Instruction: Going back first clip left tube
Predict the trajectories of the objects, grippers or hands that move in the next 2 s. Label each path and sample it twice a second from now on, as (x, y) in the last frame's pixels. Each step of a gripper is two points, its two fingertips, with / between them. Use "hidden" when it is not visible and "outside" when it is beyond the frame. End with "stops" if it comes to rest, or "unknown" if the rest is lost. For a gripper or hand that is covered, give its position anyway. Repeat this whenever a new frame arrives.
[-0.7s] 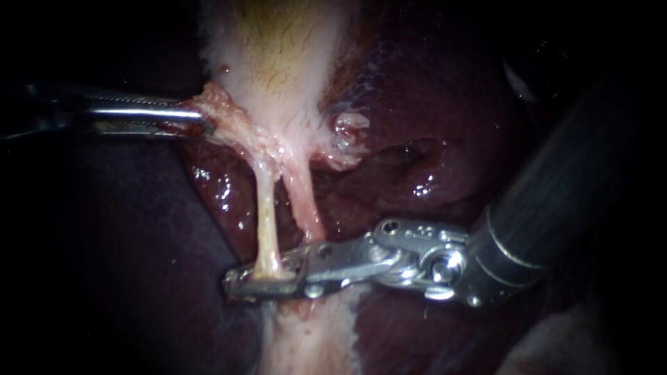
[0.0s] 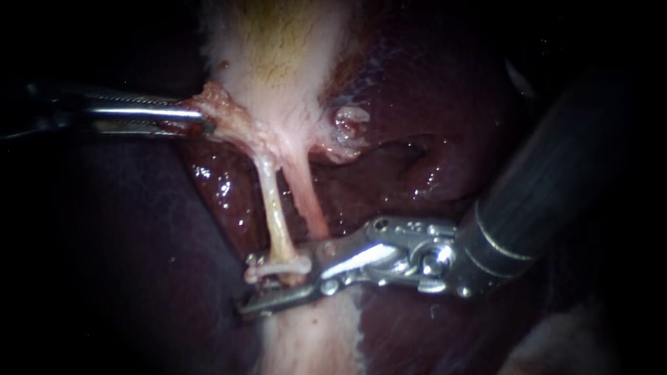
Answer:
white surgical clip: (277, 269) (279, 257) (281, 246) (286, 248) (292, 250)
left gripper: (213, 120)/(211, 131) (213, 120)/(211, 131) (213, 120)/(211, 131) (222, 121)/(220, 133) (233, 122)/(231, 134)
right gripper: (250, 260)/(240, 310) (291, 237)/(287, 293) (331, 214)/(335, 276) (374, 193)/(374, 256) (404, 177)/(403, 242)

